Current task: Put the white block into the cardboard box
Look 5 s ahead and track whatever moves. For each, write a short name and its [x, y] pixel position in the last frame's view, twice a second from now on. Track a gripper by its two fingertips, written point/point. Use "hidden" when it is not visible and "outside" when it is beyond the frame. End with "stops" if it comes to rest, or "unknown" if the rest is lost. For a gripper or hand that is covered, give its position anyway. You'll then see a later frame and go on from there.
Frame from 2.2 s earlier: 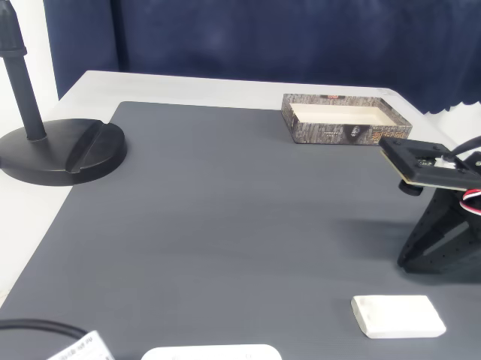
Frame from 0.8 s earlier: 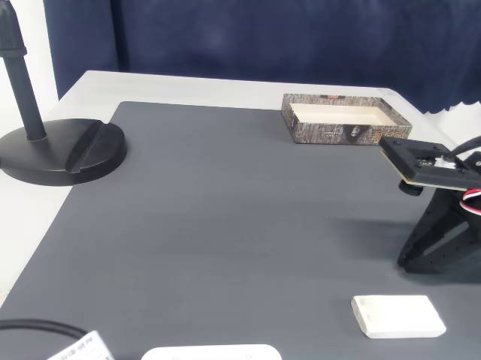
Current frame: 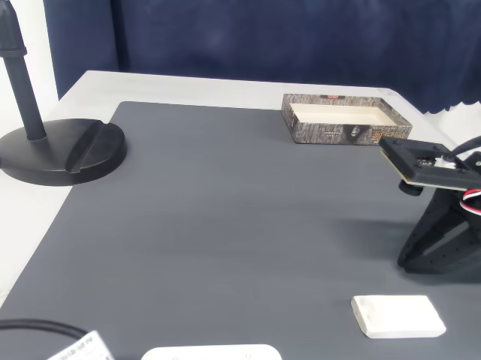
black robot gripper: [400, 263]/[407, 270] [407, 270]/[414, 278] [414, 273]/[422, 281] [420, 275]/[429, 282] [422, 277]/[432, 285] [424, 279]/[433, 287] [425, 282]/[435, 290] [418, 286]/[428, 296] [410, 287]/[422, 304] [405, 277]/[428, 315] [399, 277]/[427, 323]

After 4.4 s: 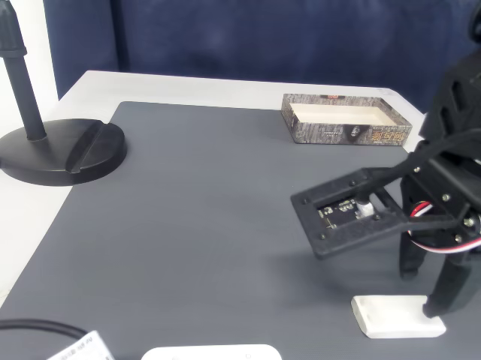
black robot gripper: [407, 277]/[428, 313] [400, 277]/[427, 321] [393, 277]/[425, 329] [393, 278]/[429, 336] [396, 279]/[436, 343] [396, 283]/[431, 345] [395, 286]/[425, 348] [390, 289]/[418, 350] [384, 292]/[411, 352] [380, 295]/[405, 352] [382, 302]/[401, 344]

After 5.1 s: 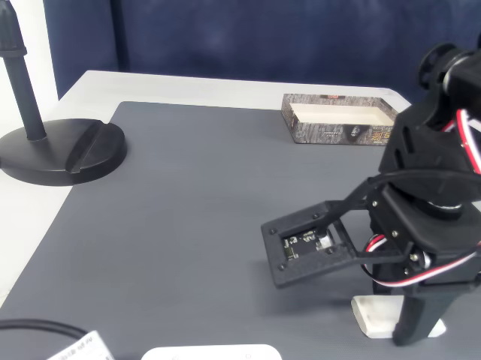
white block: [398, 317] [393, 276] [388, 236] [382, 191] [371, 131] [360, 91] [350, 87] [343, 101] [339, 110] [336, 115] [334, 118]
black robot gripper: [382, 303]/[400, 343] [378, 264]/[393, 298] [374, 224]/[387, 253] [370, 181]/[379, 205] [363, 123]/[367, 140] [355, 85]/[356, 98] [347, 82]/[348, 94] [339, 96]/[341, 109] [334, 104]/[337, 117] [331, 108]/[335, 121] [328, 105]/[334, 122]

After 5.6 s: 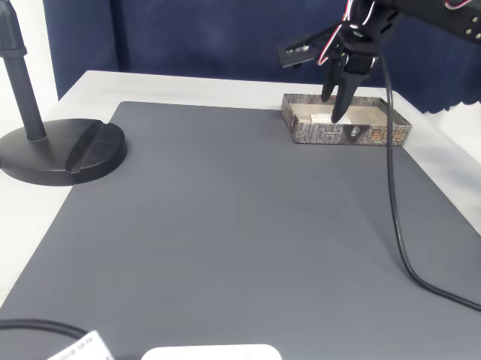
black robot gripper: [324, 101]/[334, 122] [351, 108]/[358, 123] [377, 115]/[382, 123] [411, 164]/[416, 171] [437, 215]/[444, 222] [425, 231]/[432, 237] [413, 246]/[420, 253] [403, 258]/[410, 265] [403, 260]/[410, 267] stops

